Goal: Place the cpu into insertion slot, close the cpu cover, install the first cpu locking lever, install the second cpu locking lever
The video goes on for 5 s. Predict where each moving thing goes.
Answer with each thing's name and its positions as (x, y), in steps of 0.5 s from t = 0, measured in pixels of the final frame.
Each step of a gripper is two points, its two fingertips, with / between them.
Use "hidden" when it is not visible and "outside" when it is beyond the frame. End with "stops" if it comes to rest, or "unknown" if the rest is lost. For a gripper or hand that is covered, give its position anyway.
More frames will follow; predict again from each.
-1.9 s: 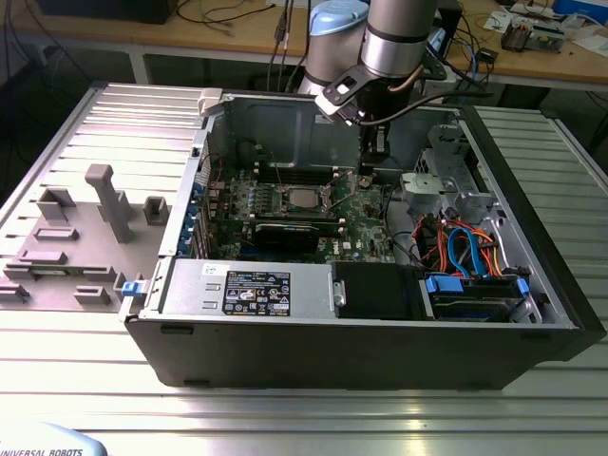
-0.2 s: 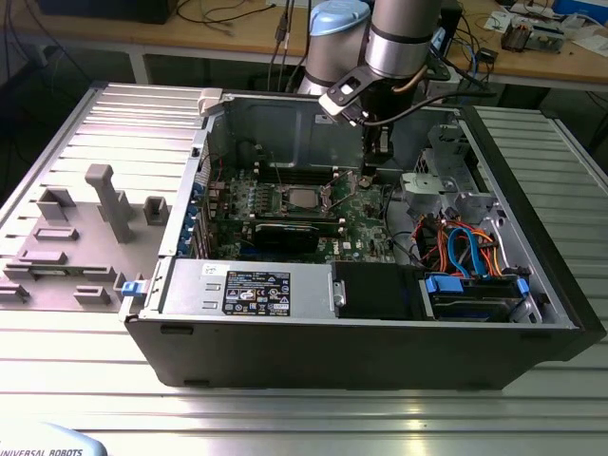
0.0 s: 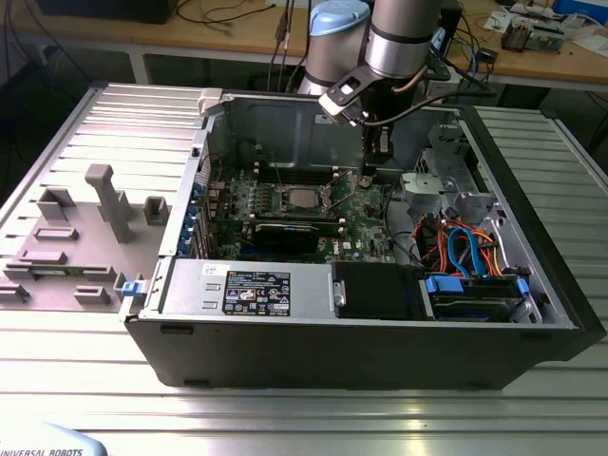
gripper: (367, 174)/(367, 173) (368, 174)/(368, 173) (370, 174)/(370, 174) (370, 177)/(370, 177) (363, 184)/(363, 183) (360, 184)/(359, 184) (359, 185)/(359, 184) (359, 184)/(359, 184) (356, 184)/(356, 184) (352, 183)/(352, 183) (349, 183)/(349, 183)

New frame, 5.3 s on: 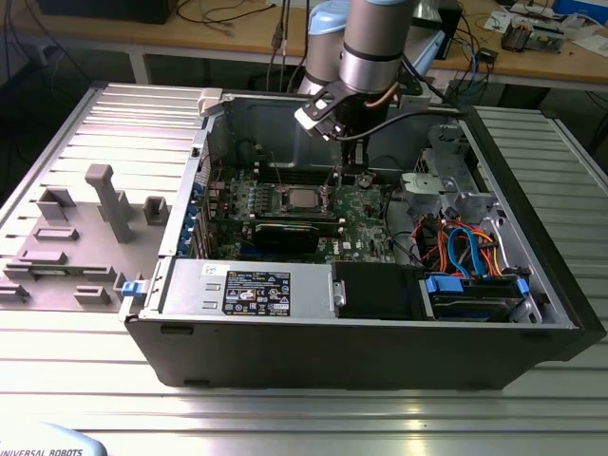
metal cpu socket cover: (333, 186) (330, 186) (328, 186) (326, 185) (323, 186) (318, 189) (313, 192) (308, 195) stops
gripper: (347, 183)/(347, 183) (344, 183)/(344, 183) (341, 183)/(341, 182) (337, 183)/(337, 182) (335, 182)/(335, 182) (330, 182)/(330, 182) (325, 182)/(325, 182) (314, 186)/(314, 186) stops

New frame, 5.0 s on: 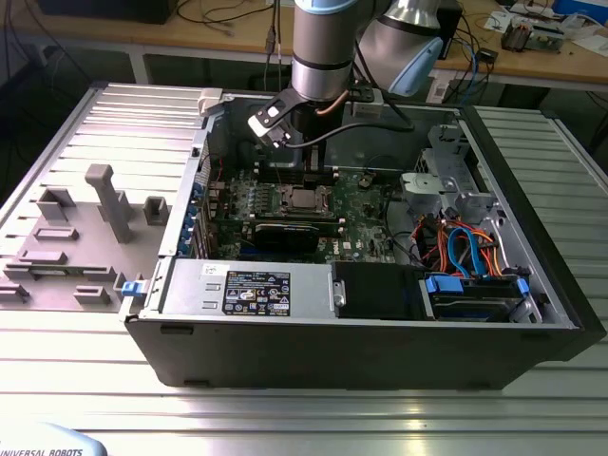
gripper: (309, 188)/(309, 188) (309, 188)/(309, 188) (309, 188)/(309, 188) (302, 189)/(302, 189) (297, 194)/(297, 193) (296, 194)/(296, 194) (296, 194)/(296, 194) (296, 194)/(296, 194) (293, 196)/(293, 195) stops

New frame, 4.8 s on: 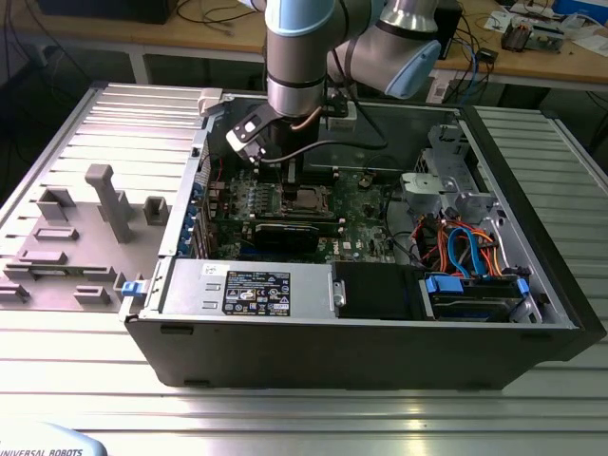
gripper: (290, 199)/(290, 198) (295, 196)/(295, 196) (304, 197)/(304, 196) stops

